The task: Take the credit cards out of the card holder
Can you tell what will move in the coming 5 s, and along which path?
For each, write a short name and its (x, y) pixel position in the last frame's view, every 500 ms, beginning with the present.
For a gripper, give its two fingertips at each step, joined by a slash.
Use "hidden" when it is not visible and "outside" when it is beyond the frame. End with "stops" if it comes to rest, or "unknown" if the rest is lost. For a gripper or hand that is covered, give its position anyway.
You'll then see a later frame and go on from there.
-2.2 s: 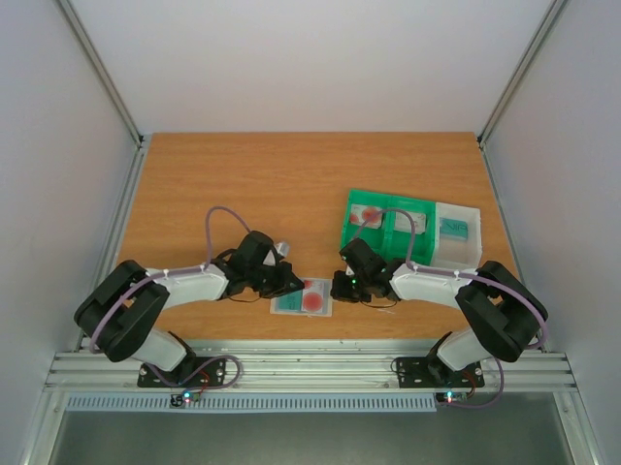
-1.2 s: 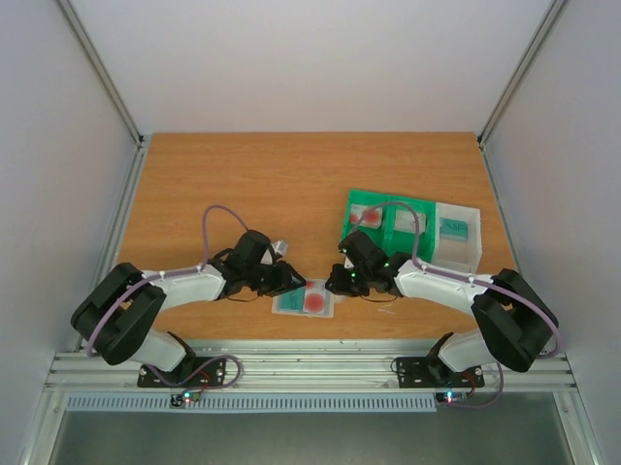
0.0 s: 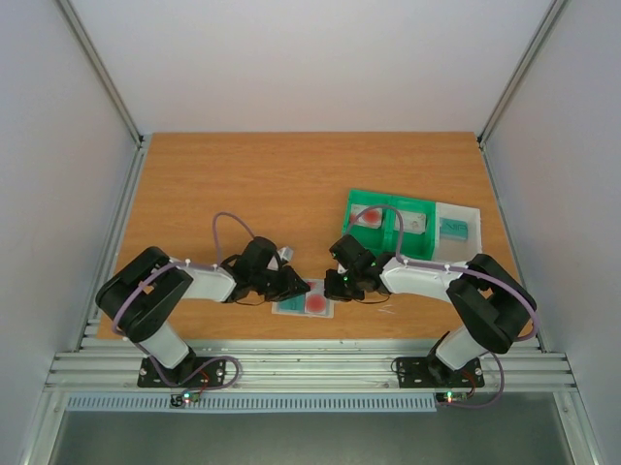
white card with red circles: (315, 297) (311, 297) (308, 296) (304, 294) (296, 293) (293, 287) (298, 276) (299, 268) (300, 270) (302, 288) (305, 292)
robot's left gripper: (307, 291)/(310, 289) (300, 292)/(307, 289) (303, 292)/(303, 292) (299, 289)/(299, 289) (291, 287)/(291, 287) (288, 282)/(288, 282) (296, 267)/(296, 267) (295, 255)/(295, 255) (293, 260)/(298, 258) (293, 273)/(296, 276) (294, 286)/(294, 286)
robot's right gripper: (325, 295)/(326, 295) (319, 292)/(320, 292) (318, 292)/(319, 291) (319, 291)/(319, 291) (319, 291)/(320, 291) (322, 286)/(326, 284) (314, 281)/(324, 276) (307, 276)/(311, 274) (315, 284)/(315, 284) (321, 303)/(321, 303) (323, 306)/(323, 304)

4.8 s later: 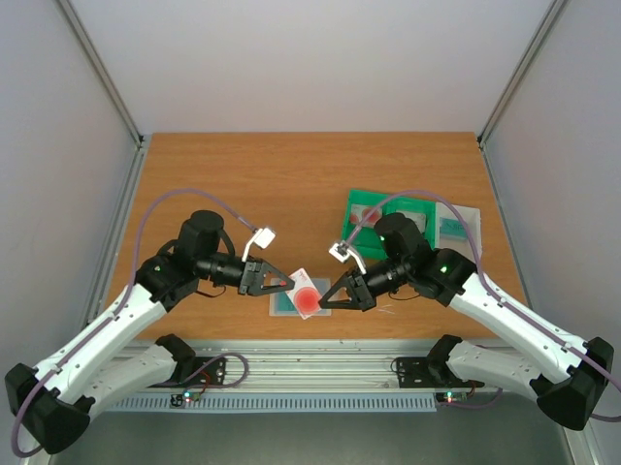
white card with red circles: (304, 294) (307, 283) (306, 261) (301, 238) (299, 235) (303, 241) (335, 227) (355, 218) (360, 216) (365, 215) (366, 214)
robot's left gripper: (293, 285)/(293, 286) (298, 278)/(298, 278) (298, 258)/(298, 258) (288, 240)/(288, 240) (285, 236)/(285, 236) (279, 243)/(288, 238) (268, 253)/(289, 249) (268, 264)/(291, 262) (264, 276)/(288, 273) (265, 278)/(289, 274) (268, 279)/(293, 274)
robot's right gripper: (322, 305)/(322, 305) (321, 300)/(324, 289) (312, 276)/(322, 268) (306, 257)/(311, 256) (308, 254)/(308, 254) (311, 256)/(311, 256) (339, 241)/(339, 241) (365, 230)/(365, 230) (374, 222)/(374, 222) (367, 218)/(367, 218) (366, 215)/(367, 215)

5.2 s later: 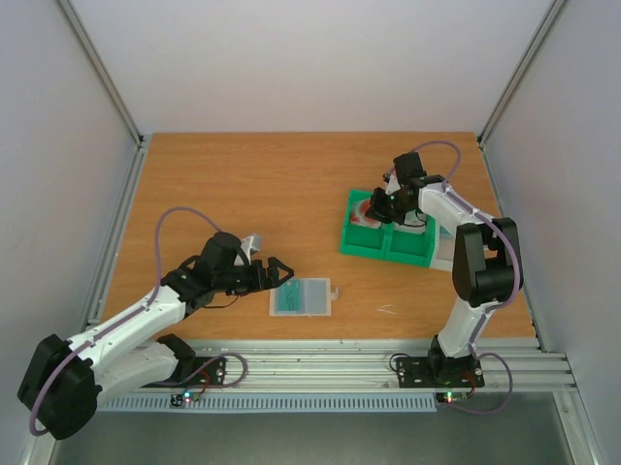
robot's left gripper: (269, 280)/(293, 274) (269, 279)/(294, 273) (269, 282)/(293, 275) (271, 289)/(295, 281) (278, 288)/(298, 279) (280, 290)/(284, 289) (280, 296)/(280, 296) stops
robot's right gripper: (366, 215)/(368, 215) (367, 214)/(372, 214) (369, 213)/(377, 214) (371, 206)/(380, 207) (353, 234)/(362, 235) (324, 267)/(330, 266) (306, 286)/(312, 285) (305, 294)/(309, 292) (304, 294)/(308, 293) stops

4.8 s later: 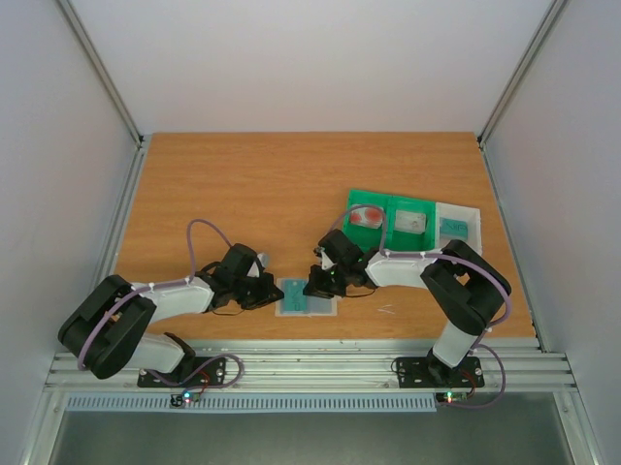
teal VIP card: (295, 295) (298, 295) (301, 295) (301, 295) (301, 294) (309, 293) (317, 285) (315, 290) (310, 292) (311, 280) (311, 267)
robot's left gripper: (283, 296)/(283, 296) (283, 296)/(283, 296) (282, 296)/(282, 296) (282, 296)/(282, 296) (282, 296)/(282, 296) (282, 296)/(282, 296) (277, 290)/(285, 287) (285, 275)/(297, 276) (296, 287)/(297, 287) (300, 285)/(300, 285) (296, 266)/(296, 266)
robot's right gripper: (304, 294)/(305, 294) (305, 294)/(305, 294) (311, 293)/(311, 293) (307, 292)/(309, 292) (308, 287)/(308, 287) (319, 286)/(319, 286) (324, 277)/(324, 277) (319, 283)/(319, 283) (316, 288)/(316, 288) (316, 286)/(319, 280) (318, 265)/(329, 258)

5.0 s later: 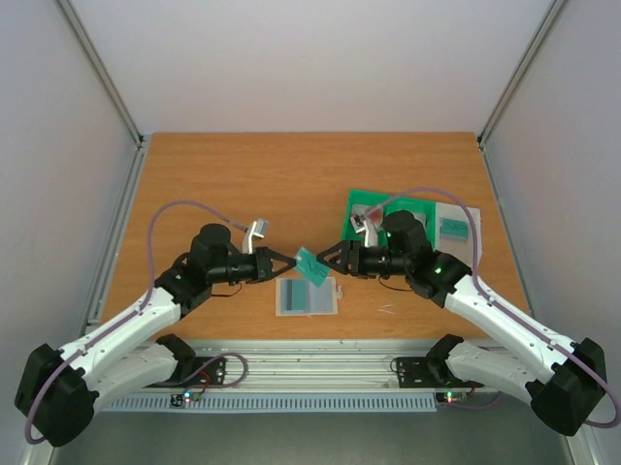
teal VIP card: (311, 266) (297, 229) (296, 224) (295, 225) (322, 225) (359, 228) (415, 220) (451, 220) stops
robot's left gripper: (295, 263)/(295, 263) (280, 232)/(280, 232) (279, 228)/(279, 228) (277, 230)/(278, 229) (259, 245)/(276, 236) (250, 256)/(274, 251) (251, 258)/(276, 255) (258, 265)/(283, 262) (259, 259)/(285, 258) (259, 257)/(286, 256) (257, 254)/(285, 254)
robot's right gripper: (318, 264)/(329, 258) (314, 248)/(325, 247) (304, 237)/(308, 237) (305, 237)/(305, 237) (318, 248)/(318, 248) (362, 238)/(362, 238) (419, 225)/(419, 225) (453, 208)/(453, 208) (460, 218)/(460, 218) (445, 214)/(445, 214) (450, 218)/(450, 218)

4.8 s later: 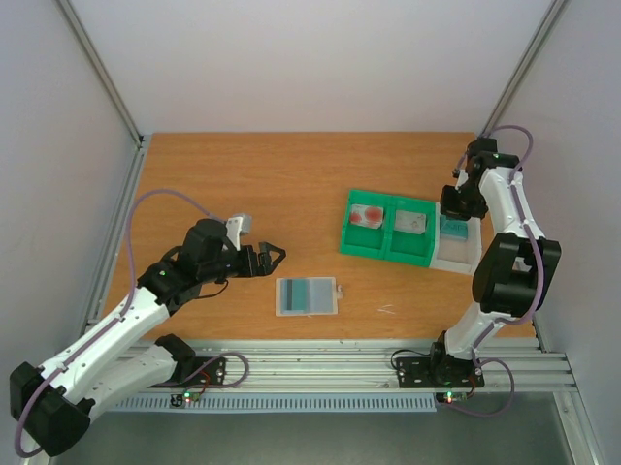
robot's left gripper: (258, 254)/(285, 254) (258, 251)/(286, 251) (258, 250)/(286, 249) (258, 251)/(286, 248) (257, 250)/(286, 248) (258, 250)/(287, 248) (258, 251)/(287, 248) (258, 251)/(287, 248) (258, 252)/(287, 249) (262, 259)/(288, 257) (273, 288)/(297, 282)
robot's right gripper: (448, 217)/(448, 217) (453, 221)/(453, 221) (448, 216)/(448, 216) (449, 214)/(449, 214) (447, 218)/(447, 218) (442, 225)/(447, 225) (446, 225)/(454, 226) (454, 224)/(464, 224) (450, 206)/(459, 207) (409, 204)/(418, 205) (349, 248)/(357, 247)

